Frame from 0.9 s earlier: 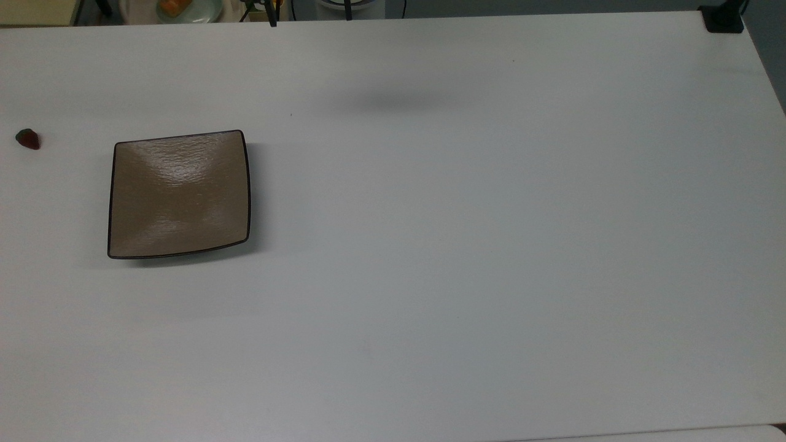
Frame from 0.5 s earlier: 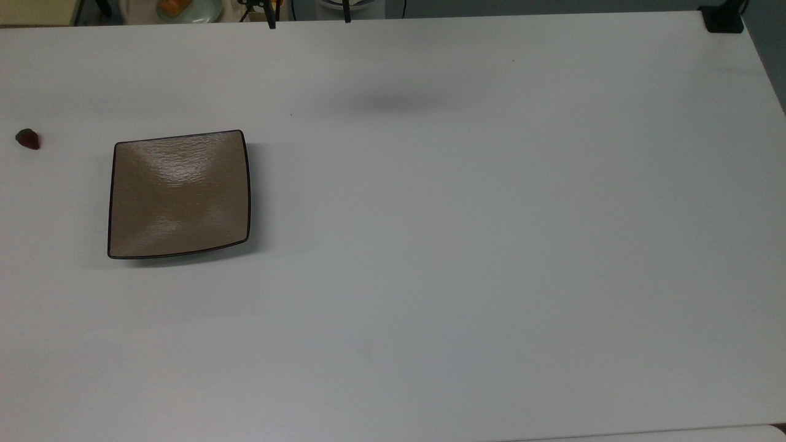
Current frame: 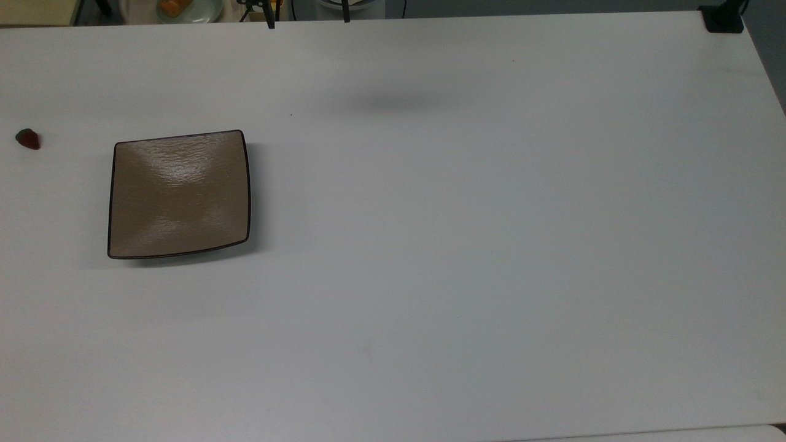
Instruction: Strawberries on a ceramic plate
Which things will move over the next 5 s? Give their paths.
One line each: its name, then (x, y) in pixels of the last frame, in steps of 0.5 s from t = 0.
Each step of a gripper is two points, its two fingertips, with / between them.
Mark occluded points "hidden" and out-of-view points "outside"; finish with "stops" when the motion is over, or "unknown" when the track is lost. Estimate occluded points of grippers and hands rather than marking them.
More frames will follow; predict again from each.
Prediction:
red strawberry: (28, 139) (28, 139) (28, 139) (28, 139) (28, 139) (28, 139) (28, 139) (28, 139) (38, 138) (33, 128) (37, 96)
gripper: (273, 21)/(340, 15) (235, 30)/(299, 7) (164, 26)/outside (99, 49)/(160, 25) (60, 93)/(120, 75) (38, 122)/(97, 109) (14, 135)/(72, 127) (11, 141)/(67, 134) (26, 147)/(62, 140) (27, 139)/(46, 135) (31, 104)/(51, 99)

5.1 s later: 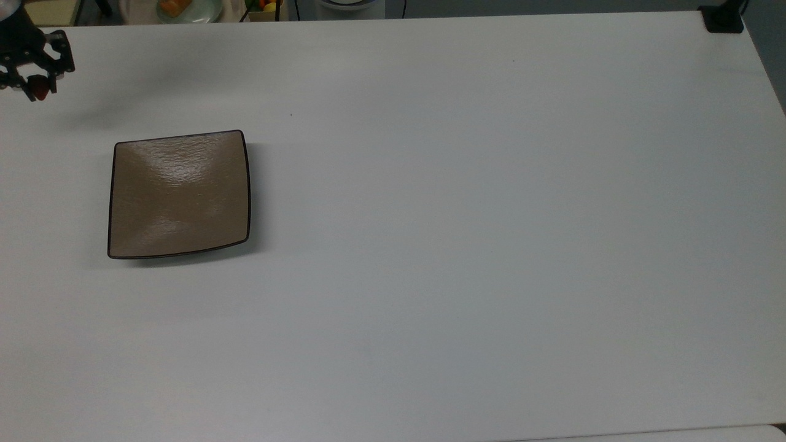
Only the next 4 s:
red strawberry: (39, 87) (72, 106) (138, 143) (169, 181) (183, 197) (187, 202) stops
gripper: (35, 98)/(55, 93) (70, 118)/(91, 114) (135, 152)/(156, 149) (166, 189)/(186, 186) (178, 209)/(197, 206) (152, 201)/(209, 194) (142, 82)/(209, 77) (213, 8)/(283, 3) (290, 17)/(359, 10)

